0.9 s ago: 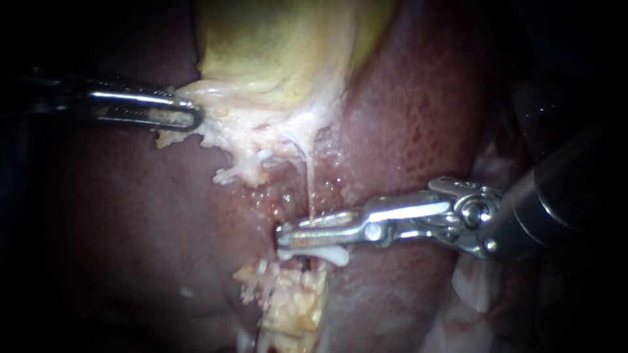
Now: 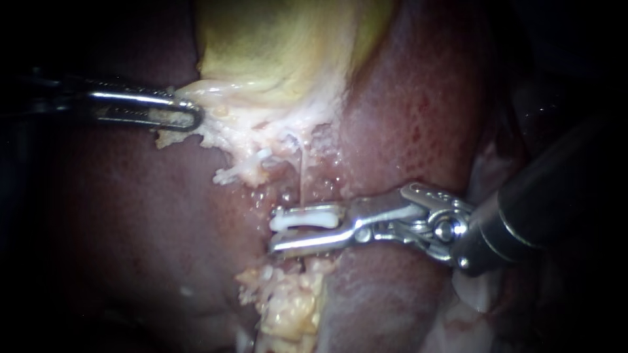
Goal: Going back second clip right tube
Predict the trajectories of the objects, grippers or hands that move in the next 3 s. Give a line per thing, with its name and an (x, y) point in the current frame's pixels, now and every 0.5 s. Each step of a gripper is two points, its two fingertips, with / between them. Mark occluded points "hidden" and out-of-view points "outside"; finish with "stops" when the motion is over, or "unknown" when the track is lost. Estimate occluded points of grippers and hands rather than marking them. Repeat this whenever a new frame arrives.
white surgical clip: (304, 220) (308, 202) (306, 205) (308, 208) (306, 210) (311, 211) (316, 212)
left gripper: (202, 114)/(199, 124) (202, 115)/(199, 125) (203, 115)/(200, 125) (202, 116)/(199, 125) (200, 117)/(197, 126) (214, 121)/(211, 130) (226, 125)/(223, 133)
right gripper: (274, 211)/(270, 249) (283, 190)/(275, 229) (285, 188)/(278, 228) (311, 188)/(308, 236) (357, 177)/(358, 233) (370, 172)/(373, 232) (373, 172)/(376, 232)

